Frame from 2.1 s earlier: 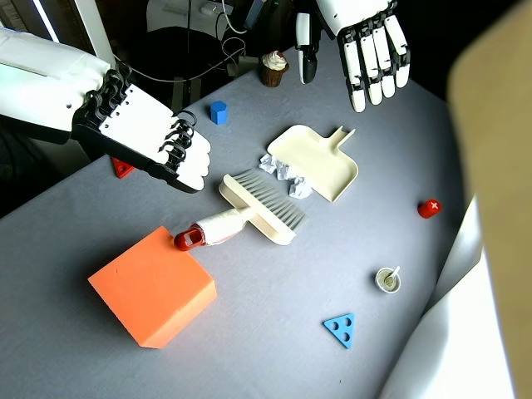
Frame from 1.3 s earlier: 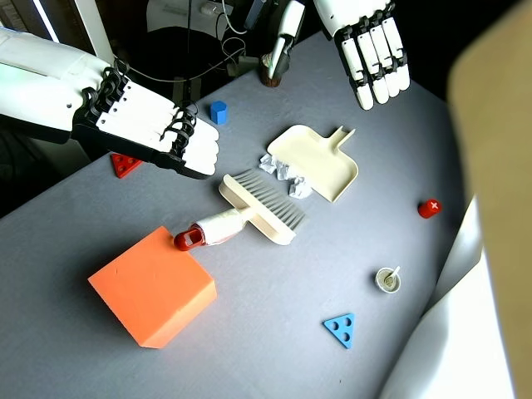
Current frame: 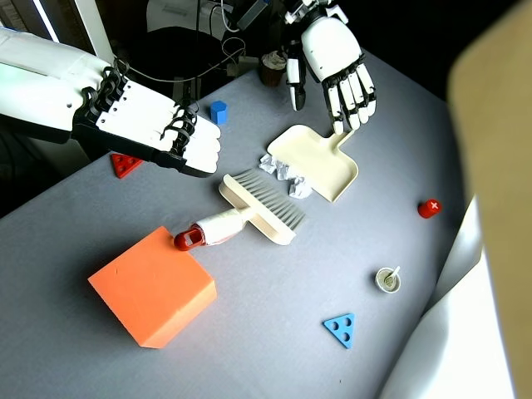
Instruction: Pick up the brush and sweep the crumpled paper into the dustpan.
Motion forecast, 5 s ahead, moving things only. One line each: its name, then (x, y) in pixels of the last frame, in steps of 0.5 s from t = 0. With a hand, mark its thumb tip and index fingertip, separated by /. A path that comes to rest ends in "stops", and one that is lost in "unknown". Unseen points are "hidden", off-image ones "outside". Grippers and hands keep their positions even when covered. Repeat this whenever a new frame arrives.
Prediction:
cream dustpan: (314, 160) (314, 160) (312, 158) (309, 156) (306, 153) (304, 153) (307, 157) (306, 158) stops
left robot hand: (137, 137)/(218, 133) (137, 137)/(218, 133) (138, 137)/(219, 133) (139, 137)/(220, 133) (144, 140)/(224, 139) (155, 162)/(234, 167) (131, 194)/(215, 185) (160, 199)/(235, 197) (190, 205)/(255, 210) (206, 208)/(267, 218) (214, 211)/(274, 224)
right robot hand: (298, 108)/(339, 132) (305, 119)/(339, 142) (309, 122)/(339, 142) (313, 125)/(338, 142) (317, 128)/(337, 141) (317, 127)/(338, 141) (323, 131)/(343, 146) stops

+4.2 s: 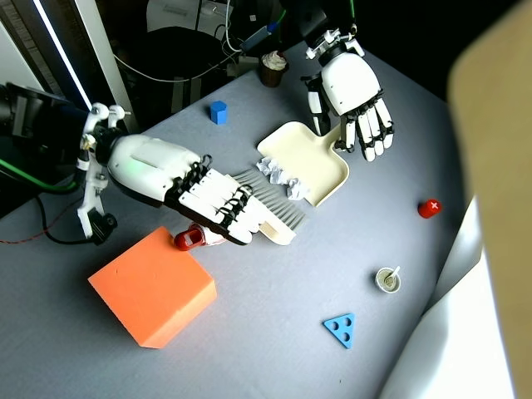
cream hand brush with red handle tip: (247, 213) (247, 213) (248, 213) (249, 213) (234, 197) (235, 190) (247, 173) (252, 174) (258, 176) (263, 177) (265, 184)
left robot hand: (202, 207)/(263, 214) (209, 209)/(270, 221) (217, 212)/(277, 227) (224, 214)/(283, 233) (218, 204)/(233, 214) (219, 192)/(236, 204) (240, 173)/(259, 185) (248, 172)/(268, 185) (256, 171)/(276, 186) (264, 170)/(284, 186) (263, 177)/(283, 194)

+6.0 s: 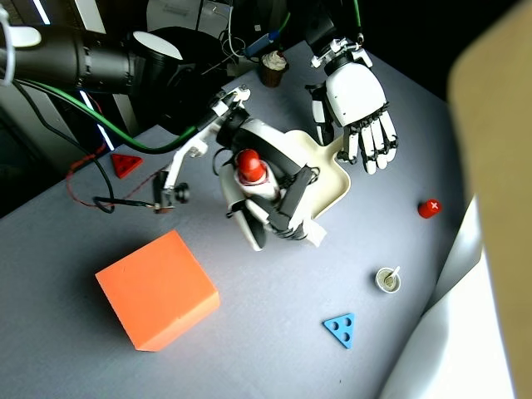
cream hand brush with red handle tip: (268, 199) (265, 172) (272, 161) (284, 156) (286, 154) (274, 157) (230, 163) (194, 172) (176, 188) (183, 195) (186, 220)
left robot hand: (260, 191)/(279, 209) (261, 167)/(281, 184) (269, 157)/(289, 172) (279, 152)/(301, 164) (281, 151)/(303, 161) (268, 154)/(290, 164) (222, 161)/(243, 175) (180, 167)/(207, 182) (167, 184)/(202, 199) (175, 172)/(245, 199) (162, 154)/(239, 173)
right robot hand: (326, 143)/(345, 159) (326, 143)/(345, 158) (327, 143)/(346, 159) (326, 144)/(346, 160) (326, 145)/(345, 160) (326, 145)/(345, 160) (325, 144)/(345, 160) (324, 144)/(350, 164) (314, 144)/(369, 179) (327, 134)/(391, 167) (328, 116)/(398, 150)

